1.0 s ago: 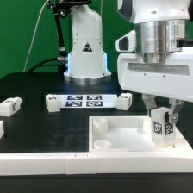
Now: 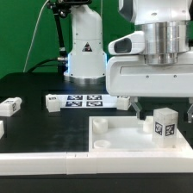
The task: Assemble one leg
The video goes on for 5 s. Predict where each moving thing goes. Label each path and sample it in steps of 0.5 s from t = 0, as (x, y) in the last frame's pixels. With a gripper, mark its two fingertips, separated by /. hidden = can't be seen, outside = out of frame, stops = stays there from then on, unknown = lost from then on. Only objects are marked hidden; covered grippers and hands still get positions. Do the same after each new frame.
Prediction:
gripper: (146, 119)/(183, 121) (147, 123)/(182, 120) (153, 123)/(176, 120) (156, 123)/(172, 121) (155, 121)/(171, 123) (158, 120)/(169, 123) (153, 118)/(176, 125) (150, 120)/(187, 122) (149, 122)/(186, 120) (155, 122)/(179, 120) (157, 121)/(174, 121)

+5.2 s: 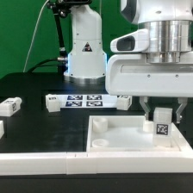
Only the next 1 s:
white table leg with markers: (163, 128) (150, 128) (143, 128)
white square tabletop: (135, 135) (125, 134) (119, 132)
gripper: (154, 120)/(171, 121) (139, 120)/(155, 123) (130, 118)/(157, 124)

